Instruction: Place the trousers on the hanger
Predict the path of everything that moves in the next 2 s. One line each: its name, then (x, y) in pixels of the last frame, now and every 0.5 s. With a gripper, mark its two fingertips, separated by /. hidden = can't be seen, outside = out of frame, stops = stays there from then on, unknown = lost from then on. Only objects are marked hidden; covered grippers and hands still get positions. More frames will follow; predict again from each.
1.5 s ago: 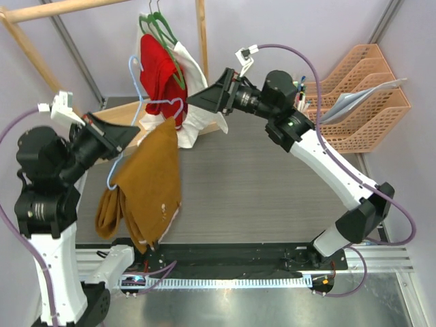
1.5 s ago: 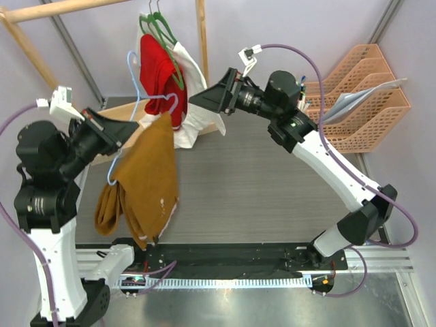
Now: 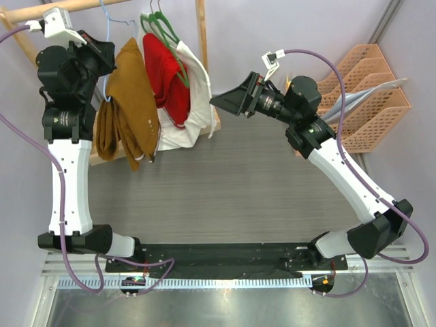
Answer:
light blue hanger: (111, 42) (104, 40) (117, 50) stops
brown trousers: (128, 106) (123, 104) (134, 102) (134, 98) (134, 98)
robot's left gripper: (111, 42)/(111, 42) (103, 42)/(103, 42) (104, 58)/(121, 53) (102, 80)/(131, 78) (132, 160)/(155, 158)
robot's right gripper: (211, 100)/(220, 100) (212, 101)/(221, 102) (214, 101)/(223, 103) (248, 95)/(261, 98) (266, 145)/(286, 141)

